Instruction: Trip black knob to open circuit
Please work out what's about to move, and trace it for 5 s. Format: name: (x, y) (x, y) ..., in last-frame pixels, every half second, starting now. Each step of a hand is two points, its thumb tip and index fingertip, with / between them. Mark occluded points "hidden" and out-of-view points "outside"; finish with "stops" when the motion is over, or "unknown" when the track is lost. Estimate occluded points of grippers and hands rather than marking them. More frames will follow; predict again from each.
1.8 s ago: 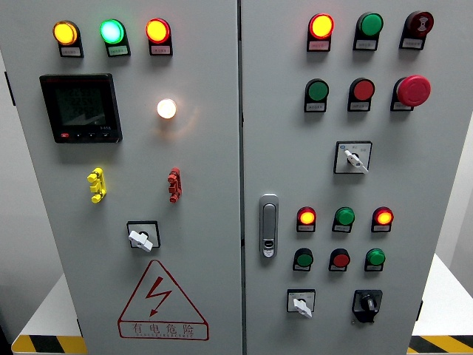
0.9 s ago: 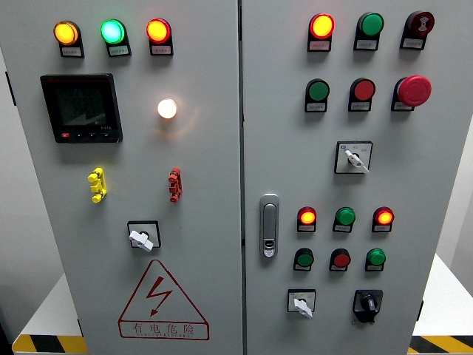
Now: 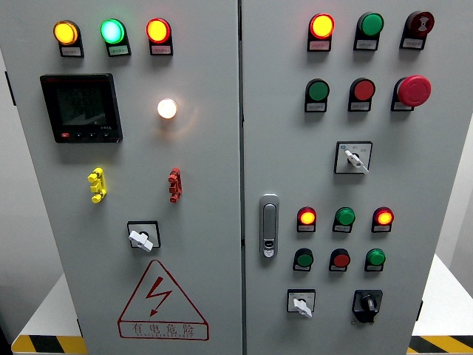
right robot hand: outside outside outside outside outside outside (377, 354)/(384, 332) (375, 347)/(382, 325) (373, 339)/(379, 317) (369, 339)/(376, 318) (367, 340)/(375, 319)

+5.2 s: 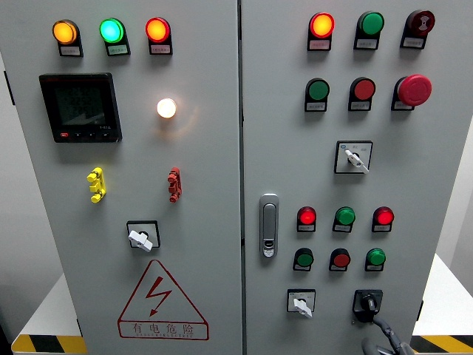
right robot hand: (366, 340)/(375, 319) (364, 339)/(374, 317) (361, 339)/(372, 317) (359, 339)/(370, 317) (358, 340)/(368, 317) (356, 340)/(366, 318) (355, 340)/(365, 317) (355, 340)/(365, 317) (356, 339)/(366, 318) (361, 340)/(369, 319) (369, 340)/(375, 318)

